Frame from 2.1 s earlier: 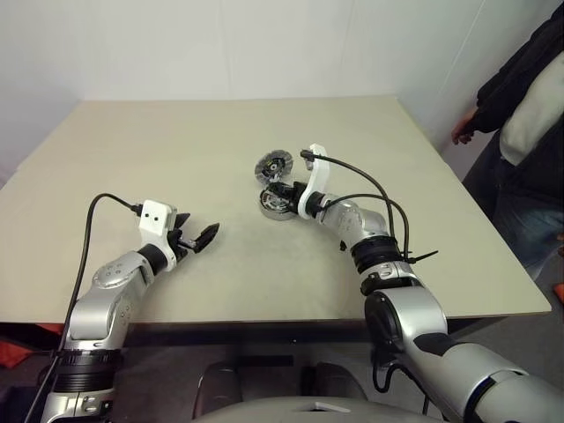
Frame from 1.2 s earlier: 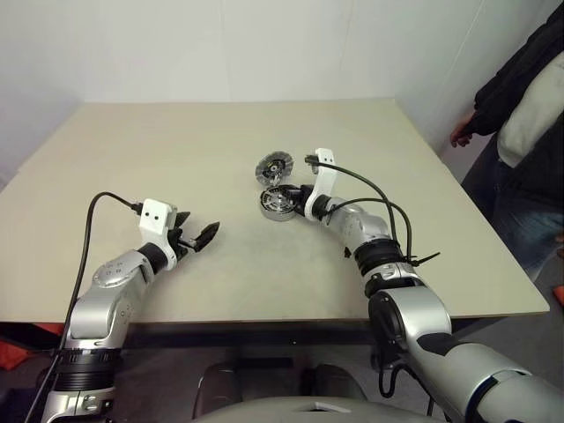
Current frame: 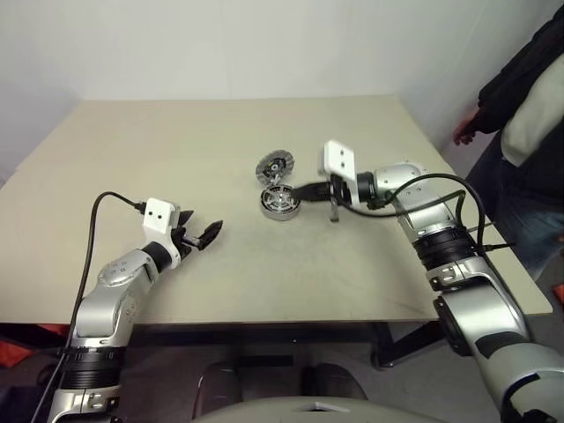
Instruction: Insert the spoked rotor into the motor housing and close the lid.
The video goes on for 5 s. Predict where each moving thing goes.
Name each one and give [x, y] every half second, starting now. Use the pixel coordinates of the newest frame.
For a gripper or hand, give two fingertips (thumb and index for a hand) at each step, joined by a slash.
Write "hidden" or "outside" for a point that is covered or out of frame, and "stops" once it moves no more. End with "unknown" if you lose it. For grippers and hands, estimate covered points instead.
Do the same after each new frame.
grey motor housing with hinged lid: [277, 188] [275, 188] [275, 188] [275, 188] [275, 188] [277, 189] [283, 191] [287, 195] [289, 203] [282, 206] [277, 204]
left gripper: [194, 211]/[223, 220] [194, 213]/[223, 222] [194, 215]/[223, 224] [193, 216]/[222, 224] [190, 216]/[220, 224] [189, 216]/[219, 223] [192, 214]/[221, 222] [192, 217]/[221, 224] [190, 221]/[219, 228] [183, 222]/[213, 228] [184, 220]/[214, 227]
right gripper: [290, 195]/[292, 190] [290, 213]/[288, 200] [286, 211]/[282, 199] [282, 211]/[279, 198] [281, 211]/[279, 196] [281, 211]/[278, 194] [281, 210]/[278, 194] [280, 214]/[276, 199] [274, 217]/[271, 203] [261, 212]/[262, 202] [249, 196]/[252, 189]
human hand on the left: [462, 137]/[457, 145] [458, 136]/[453, 144] [460, 136]/[454, 144] [459, 135]/[453, 143] [457, 135]/[451, 143] [453, 135]/[448, 142] [451, 134]/[446, 142] [455, 135]/[449, 143] stops
human hand on the right: [559, 239]/[561, 252] [555, 235]/[557, 249] [556, 236]/[558, 250] [554, 236]/[556, 250] [551, 235]/[554, 249] [548, 234]/[550, 247] [546, 232]/[548, 246] [549, 233]/[552, 248] [552, 235]/[555, 250] [549, 234]/[552, 248] [547, 231]/[550, 245]

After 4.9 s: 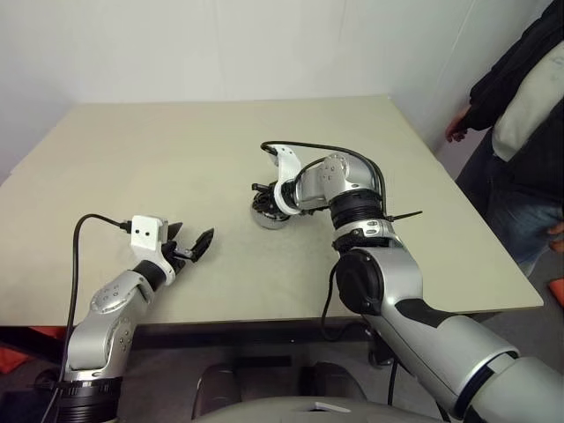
left gripper: [183, 222]/[213, 228] [188, 214]/[218, 220] [191, 204]/[221, 211] [195, 201]/[223, 210] [194, 204]/[222, 213] [189, 205]/[218, 213] [185, 204]/[214, 212] [179, 202]/[208, 210] [180, 200]/[209, 208] stops
right gripper: [253, 206]/[256, 199] [233, 154]/[236, 149] [259, 97]/[263, 93] [311, 154]/[314, 150] [293, 172]/[296, 169] [300, 166]/[303, 163] [288, 185]/[292, 182] [279, 201]/[282, 197] [272, 201]/[280, 194] [266, 200]/[278, 191] [258, 204]/[278, 189]
human hand on the left: [454, 134]/[449, 142] [463, 138]/[458, 146] [471, 141]/[465, 149] [465, 137]/[460, 145] stops
human hand on the right: [547, 231]/[550, 245] outside outside outside [558, 241]/[561, 254] outside outside [554, 240]/[558, 255] stops

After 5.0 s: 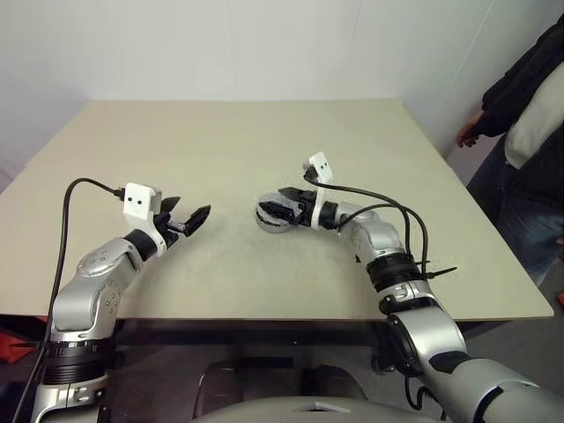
left gripper: [181, 197]/[211, 205] [181, 197]/[211, 205] [180, 197]/[210, 205] [180, 197]/[210, 205] [179, 198]/[209, 206] [178, 199]/[208, 207] [180, 200]/[210, 208] [191, 202]/[220, 206] [194, 203]/[221, 203] [234, 187]/[248, 182] [260, 189]/[264, 185]
right gripper: [258, 204]/[278, 189] [258, 209]/[279, 192] [262, 213]/[278, 194] [262, 212]/[277, 194] [262, 213]/[276, 194] [264, 214]/[279, 194] [264, 215]/[279, 194] [265, 216]/[279, 194] [270, 218]/[282, 196] stops

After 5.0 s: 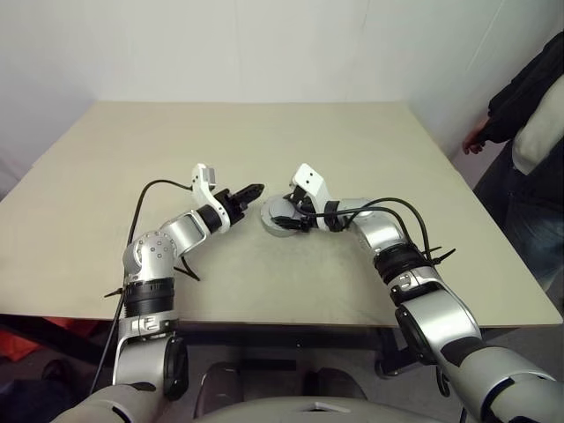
left gripper: [260, 189]/[264, 185] [265, 199]/[268, 195] [266, 214]/[269, 211] stops
right gripper: [271, 219]/[284, 197] [271, 219]/[284, 197] [271, 219]/[284, 197] [272, 219]/[285, 197] [272, 219]/[286, 198] [274, 220]/[287, 199] [274, 221]/[288, 199] [274, 215]/[292, 193] [280, 187]/[298, 177] [307, 198]/[316, 198] [290, 215]/[308, 227]
human hand on the left: [471, 146]/[466, 154] [472, 146]/[467, 154] [473, 146]/[469, 154] [477, 146]/[472, 155] [478, 146]/[474, 154] [478, 148]/[474, 156] [479, 148]/[474, 156] [481, 147]/[476, 155] stops

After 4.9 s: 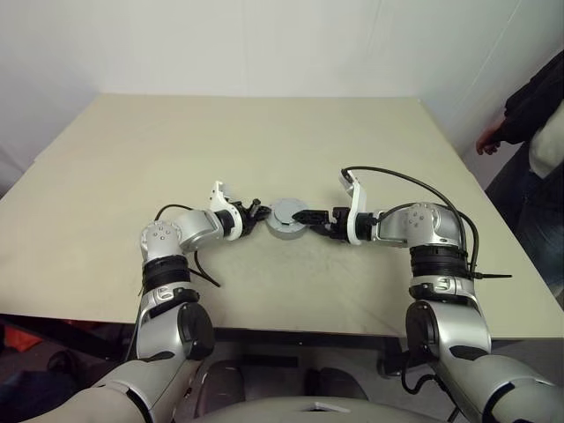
grey motor housing with hinged lid: [287, 219] [283, 218] [280, 215] [279, 211] [267, 180] [253, 153] stops
left gripper: [268, 214]/[271, 211] [265, 215]/[269, 211] [260, 214]/[264, 210] [258, 213]/[261, 209] [230, 181]/[233, 174] [202, 177]/[203, 164] [228, 170]/[226, 144] [238, 168]/[234, 139] [247, 165]/[243, 135] stops
right gripper: [292, 217]/[309, 227] [283, 207]/[300, 225] [276, 207]/[295, 223] [275, 204]/[291, 221] [265, 171]/[276, 193] [253, 142]/[263, 168] [252, 143]/[263, 169] stops

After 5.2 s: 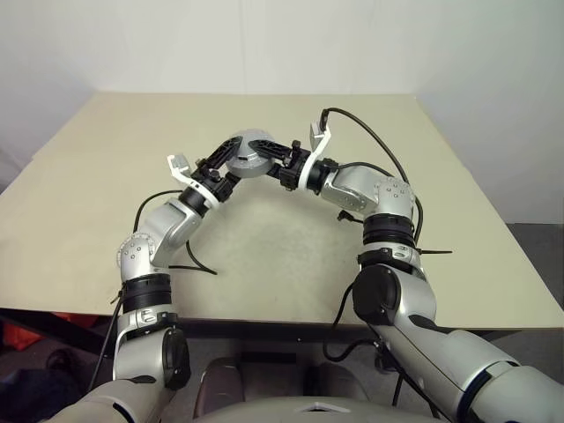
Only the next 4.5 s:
grey motor housing with hinged lid: [249, 153] [226, 156] [197, 160] [161, 179] [142, 200] [131, 214] [140, 217] [148, 211] [142, 216] [142, 216]
left gripper: [247, 165]/[242, 137] [223, 166]/[220, 145] [195, 170]/[191, 149] [159, 187]/[155, 167] [140, 206]/[132, 183] [131, 228]/[124, 203] [158, 235]/[171, 215] [200, 197]/[225, 199] [221, 206]/[244, 222] [221, 210]/[245, 226]
right gripper: [248, 144]/[262, 170] [254, 142]/[268, 168] [263, 141]/[275, 166] [265, 142]/[277, 167] [264, 144]/[277, 169] [264, 150]/[277, 174] [273, 159]/[290, 173] [300, 187]/[317, 180] [329, 226]/[333, 204] [321, 224]/[326, 202]

